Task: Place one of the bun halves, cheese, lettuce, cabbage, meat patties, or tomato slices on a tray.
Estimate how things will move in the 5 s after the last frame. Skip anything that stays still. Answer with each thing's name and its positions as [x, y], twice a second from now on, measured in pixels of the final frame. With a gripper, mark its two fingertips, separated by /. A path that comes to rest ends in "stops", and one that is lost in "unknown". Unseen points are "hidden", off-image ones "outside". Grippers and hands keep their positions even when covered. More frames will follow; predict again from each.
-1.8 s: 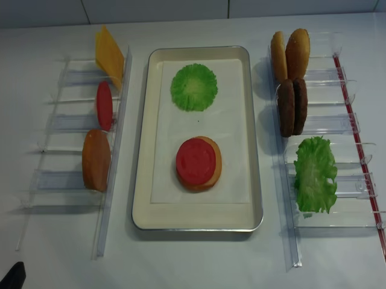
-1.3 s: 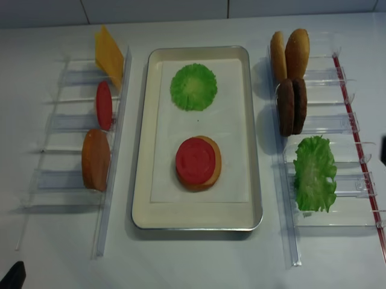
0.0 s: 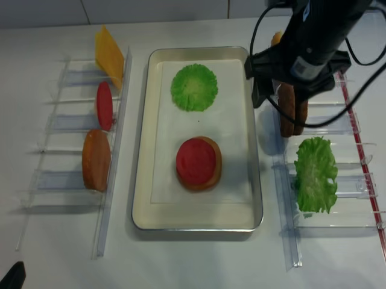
brown meat patty: [286, 108] [286, 108] [286, 108] [286, 108] [286, 108] [286, 108] [290, 119] [296, 136] [302, 152] [256, 168] [213, 149]
right gripper: [256, 107]/[300, 104] [258, 98]/[299, 96] [260, 99]/[298, 99] [261, 101]/[298, 100] [274, 101]/[296, 101] [282, 100]/[295, 101] [288, 108]/[300, 111] [298, 122]/[308, 126] [308, 135]/[317, 142] [267, 161]/[275, 166] [224, 138]/[231, 144]

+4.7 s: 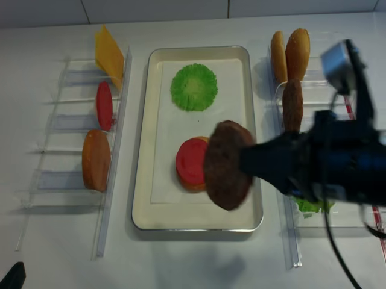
brown meat patty: [229, 165] [201, 138] [196, 133] [191, 151] [199, 142] [195, 152] [195, 153] [196, 155] stops
brown meat patty: [293, 107] [293, 107] [293, 107] [293, 107] [293, 107] [292, 107] [291, 107] [285, 109] stops
right gripper: [241, 160]/[249, 165] [212, 123]/[219, 128] [207, 119]/[215, 126] [201, 136]/[209, 144] [209, 128]/[217, 136] [204, 137]/[212, 145] [203, 138]/[212, 146] [203, 139]/[215, 149] [206, 132]/[220, 141] [210, 125]/[225, 133] [216, 121]/[232, 126]

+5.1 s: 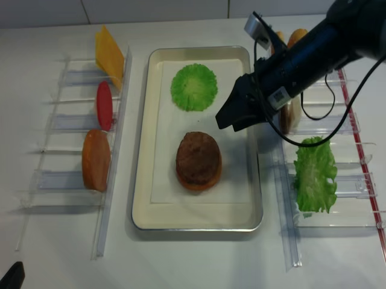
right gripper: [218, 122]/[234, 126] [210, 93]/[224, 100] [210, 98]/[226, 104] [280, 76]/[297, 75] [339, 83]/[352, 86] [373, 136]/[378, 143] outside outside outside outside outside

